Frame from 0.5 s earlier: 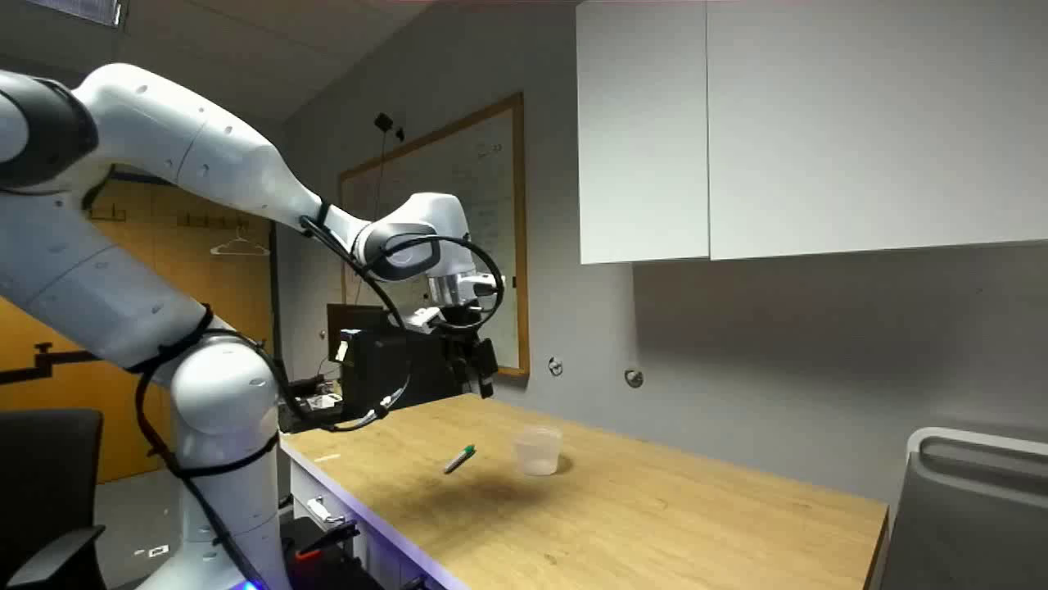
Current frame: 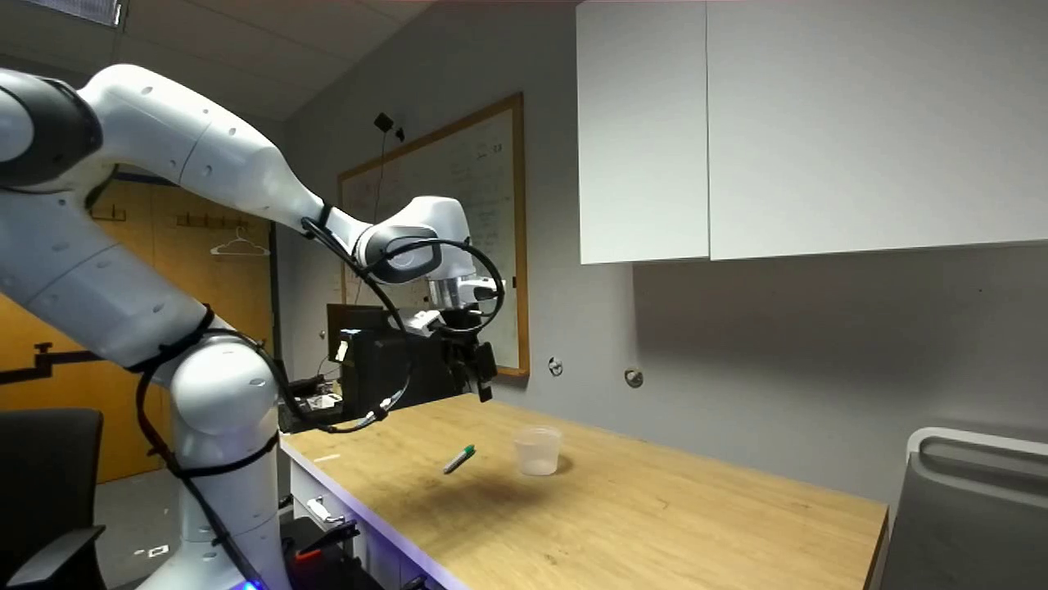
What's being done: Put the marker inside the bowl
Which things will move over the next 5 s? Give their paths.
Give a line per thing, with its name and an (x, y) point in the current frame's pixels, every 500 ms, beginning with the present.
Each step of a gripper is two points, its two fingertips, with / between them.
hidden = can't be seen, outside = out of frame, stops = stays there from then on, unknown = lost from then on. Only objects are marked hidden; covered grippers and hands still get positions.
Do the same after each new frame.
green-capped marker: (458, 459) (458, 459) (458, 459) (458, 459) (458, 459) (458, 459) (458, 459) (460, 459) (465, 453) (477, 423) (497, 375)
gripper: (488, 401)/(462, 390) (488, 401)/(462, 389) (489, 396)/(463, 387) (480, 400)/(451, 395) (466, 414)/(435, 410) (469, 425)/(437, 422) (473, 447)/(442, 442) (477, 463)/(455, 459) (478, 457)/(470, 455) (491, 424)/(483, 424) (511, 364)/(504, 365)

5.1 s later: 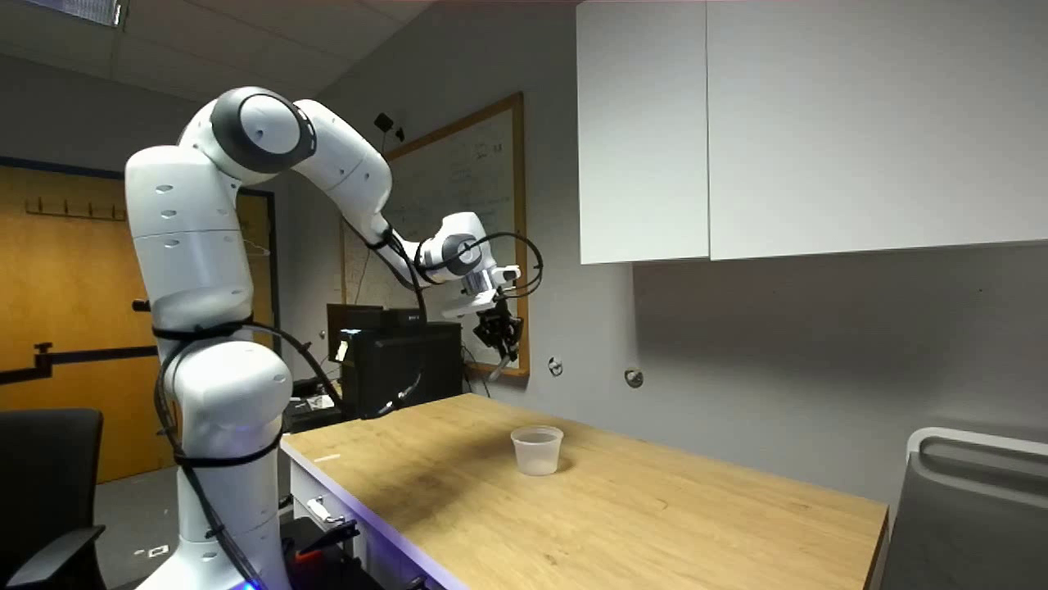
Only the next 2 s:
green-capped marker: (499, 369) (512, 383) (526, 396) (533, 420) (539, 438)
gripper: (515, 359)/(508, 360) (537, 352)/(530, 353) (541, 386)/(534, 385) (545, 410)/(537, 409) (556, 412)/(536, 409)

